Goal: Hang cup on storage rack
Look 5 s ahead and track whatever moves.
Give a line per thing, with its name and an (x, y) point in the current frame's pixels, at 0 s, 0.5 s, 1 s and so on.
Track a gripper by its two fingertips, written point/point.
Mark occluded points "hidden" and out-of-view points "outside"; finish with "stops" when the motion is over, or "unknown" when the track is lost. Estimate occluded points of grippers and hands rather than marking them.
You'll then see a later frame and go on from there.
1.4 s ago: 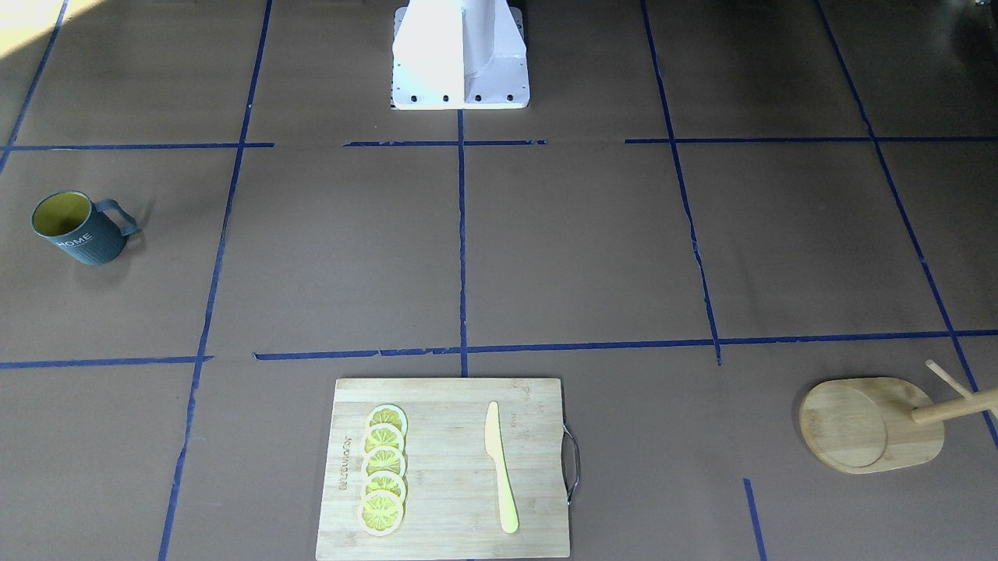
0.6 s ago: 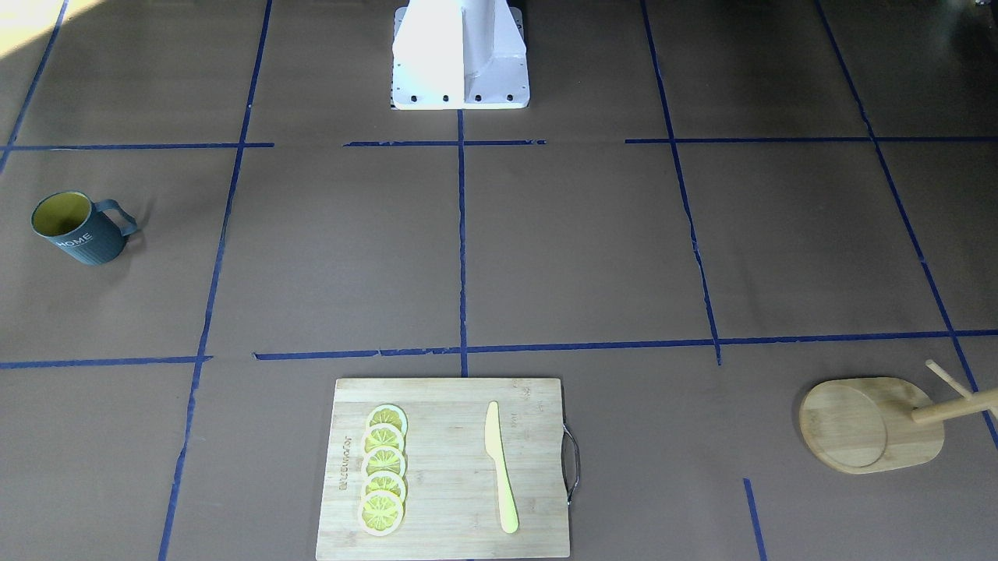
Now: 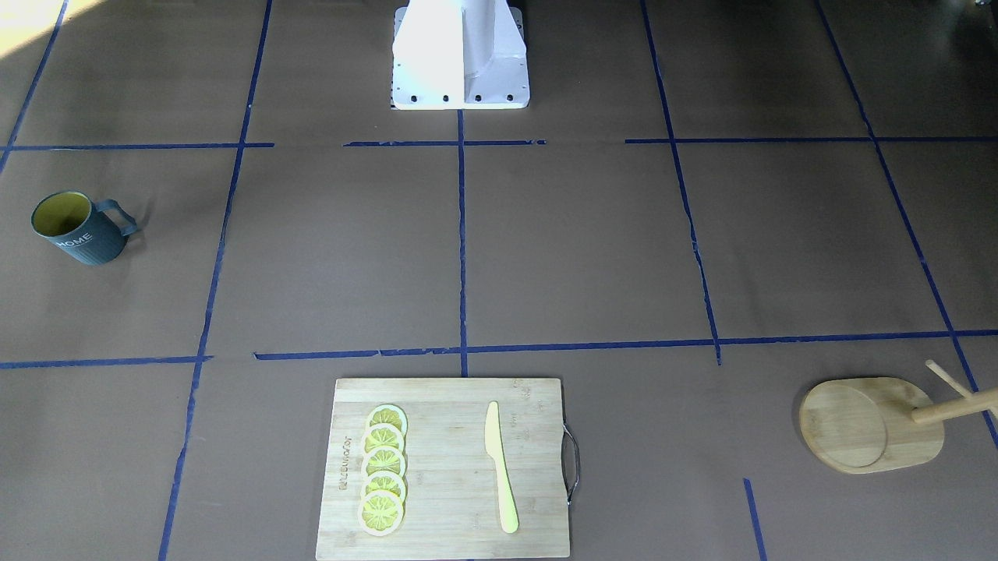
blue mug with yellow interior: (84, 228) (84, 228) (84, 228) (84, 228) (90, 228) (158, 230) (226, 233) (307, 232) (398, 228) (461, 227) (469, 231)
robot's right gripper: outside (39, 212)/outside (58, 219)/outside (77, 227)/(22, 236) (77, 234)/(53, 236) (77, 232)/(74, 233) (165, 244)/(162, 245) (287, 235)/(284, 236) (387, 223)/(384, 224) (445, 238)/(442, 238) (456, 235)/(441, 237)

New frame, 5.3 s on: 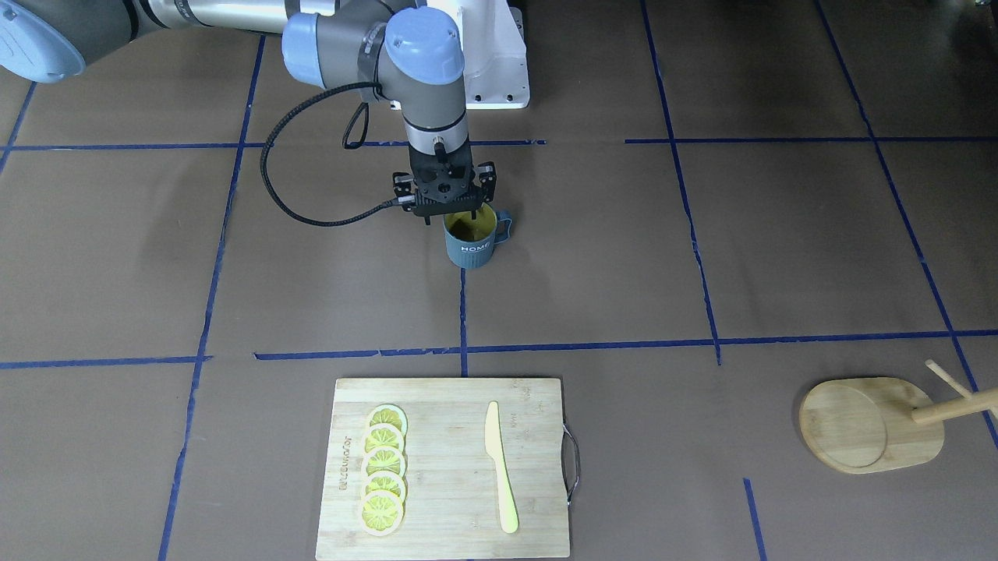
robot's left gripper: outside outside outside outside outside/(973, 195) (853, 251)/(804, 205) (693, 254)/(661, 204) (566, 245)/(540, 201) (525, 236)/(501, 194) (508, 239)/(486, 198) (500, 238)/(483, 208)
robot's right gripper: (471, 218)/(432, 223) (425, 217)/(360, 226) (205, 271)/(129, 296) outside outside outside stops

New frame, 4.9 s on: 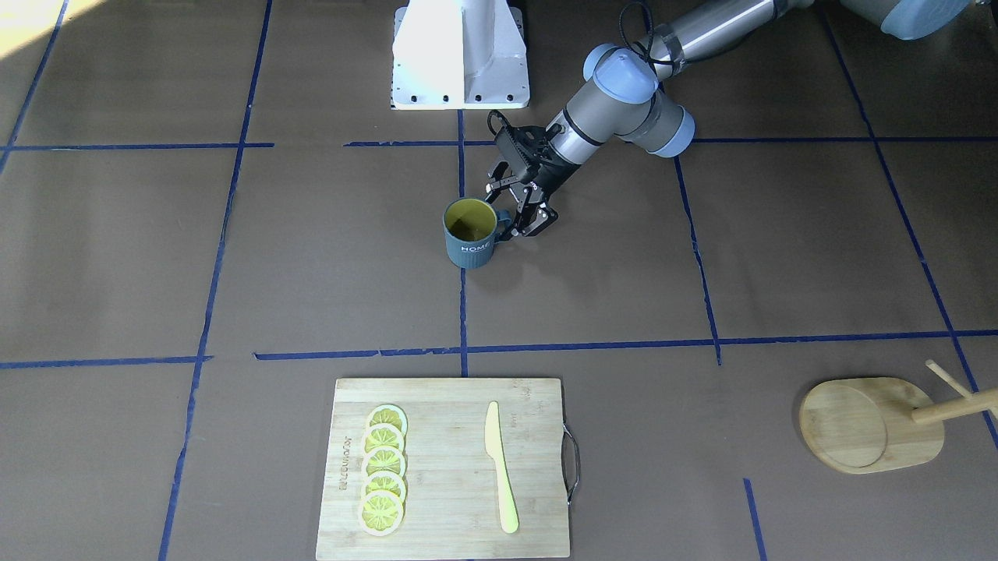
blue mug with yellow interior: (474, 234) (473, 234) (472, 235) (471, 235) (594, 289) (726, 346) (863, 400) (919, 404) (956, 403) (971, 406) (971, 413)
robot's left gripper: (503, 239)/(483, 204) (493, 238)/(479, 215) (484, 230)/(477, 221) (480, 225)/(472, 216) (517, 256)/(509, 251) (617, 311)/(617, 313) (805, 370)/(821, 376) (911, 377)/(934, 383) (961, 364)/(986, 369) (973, 362)/(996, 367) (971, 372)/(996, 377)

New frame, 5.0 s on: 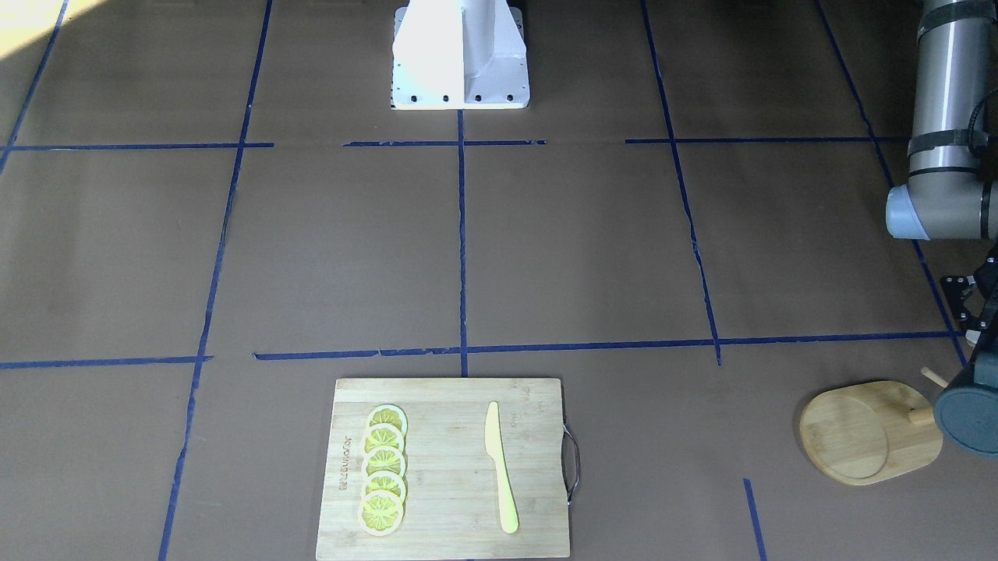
blue mug with yellow interior: (971, 413) (978, 414) (985, 415) (991, 416) (990, 408) (989, 410) (987, 413) stops
robot's left gripper: (971, 373)/(996, 378) (973, 385)/outside outside outside outside outside (973, 353)/outside (943, 317)/outside (947, 230)/outside outside outside

